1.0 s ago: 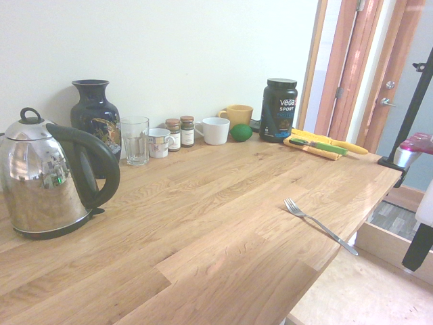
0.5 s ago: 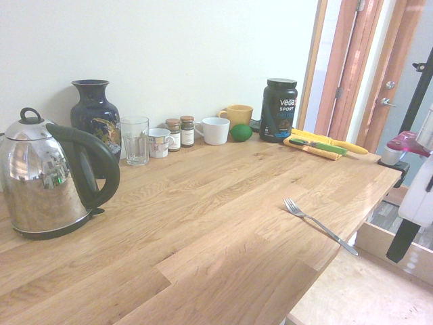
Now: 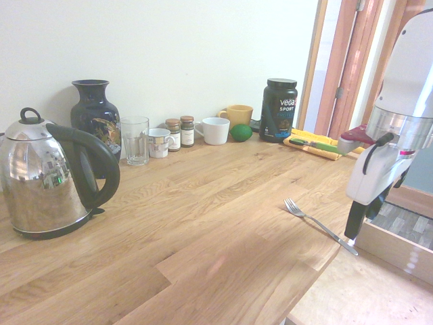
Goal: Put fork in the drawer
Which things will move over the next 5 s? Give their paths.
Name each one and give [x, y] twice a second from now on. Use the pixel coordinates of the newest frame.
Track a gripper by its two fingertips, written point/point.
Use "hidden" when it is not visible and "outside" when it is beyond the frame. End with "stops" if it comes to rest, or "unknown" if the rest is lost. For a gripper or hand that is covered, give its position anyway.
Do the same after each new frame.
silver fork: [320, 225] [320, 225] [320, 225] [320, 225] [320, 225] [320, 225] [320, 225] [321, 225] [319, 224] [319, 208] [350, 211]
white robot gripper with black fingers: [349, 238]/[370, 218] [328, 232]/[350, 213] [317, 233]/[341, 215] [306, 229]/[330, 213] [300, 225]/[325, 211] [304, 224]/[322, 213] [307, 224]/[316, 219] [310, 223]/[314, 220] [309, 222]/[313, 219] [309, 206]/[313, 204] [339, 209]/[343, 207]

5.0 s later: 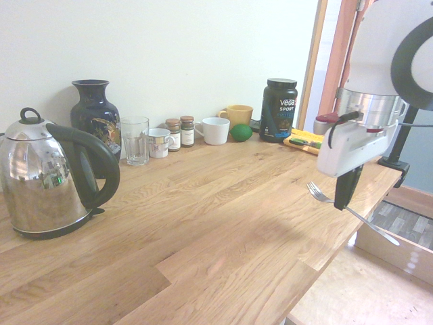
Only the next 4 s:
silver fork: [350, 211] [431, 259] [432, 288] [415, 306] [399, 315] [394, 323] [391, 324] stops
white robot gripper with black fingers: [339, 209]/[343, 207] [421, 256]/[425, 253] [430, 290]/[432, 286] [406, 304]/[410, 301] [391, 313]/[395, 309] [387, 322]/[391, 319] [382, 324]/[389, 320] [375, 324]/[388, 314] [371, 324]/[386, 309]

